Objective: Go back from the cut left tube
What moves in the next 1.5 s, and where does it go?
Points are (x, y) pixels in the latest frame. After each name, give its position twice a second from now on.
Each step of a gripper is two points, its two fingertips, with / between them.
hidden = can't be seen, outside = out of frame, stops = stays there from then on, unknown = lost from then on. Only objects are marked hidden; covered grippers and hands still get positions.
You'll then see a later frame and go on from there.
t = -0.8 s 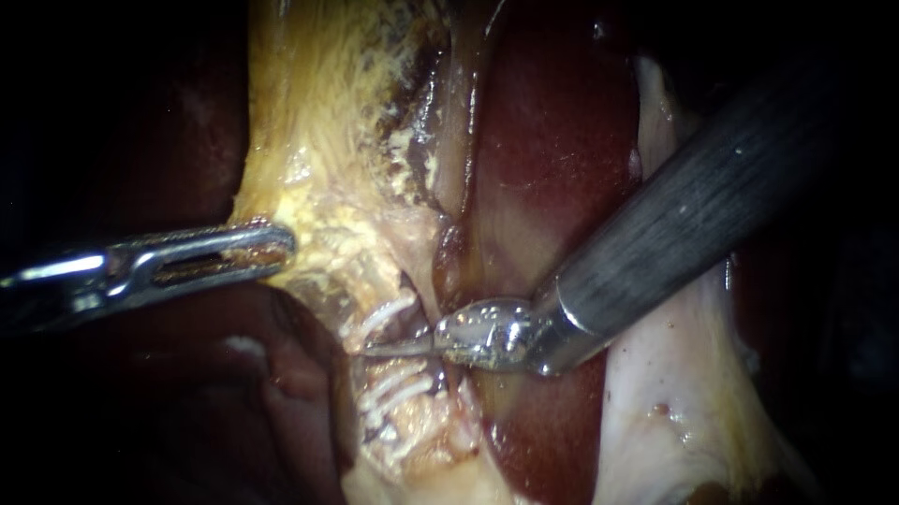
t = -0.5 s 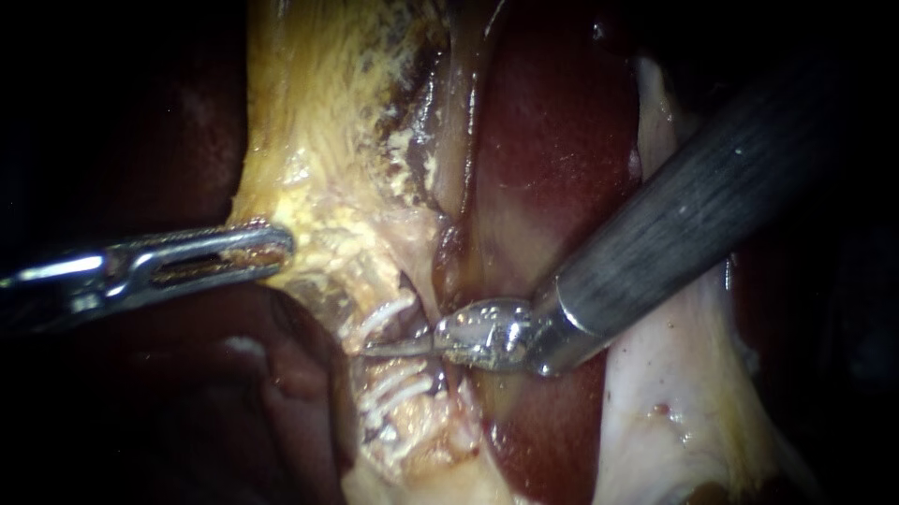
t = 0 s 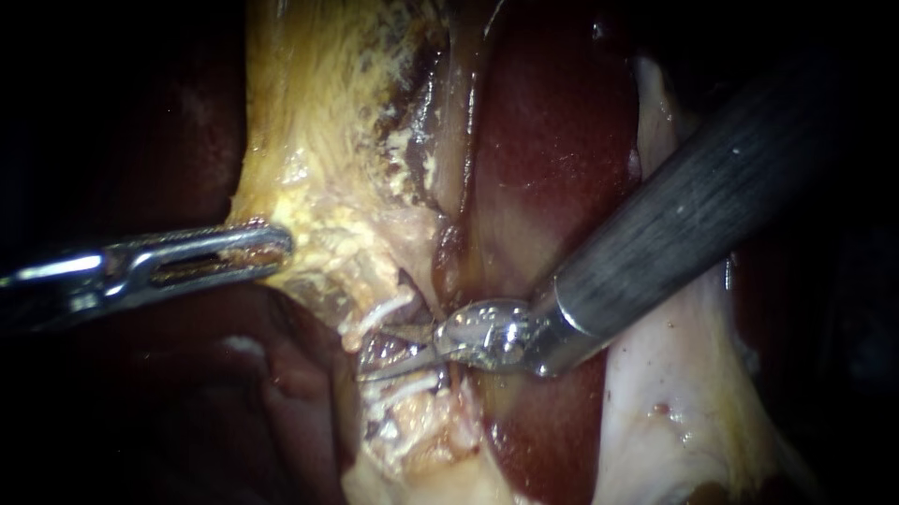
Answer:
right gripper: (369, 324)/(357, 379) (422, 295)/(418, 356) (475, 265)/(479, 333) (528, 236)/(539, 310)

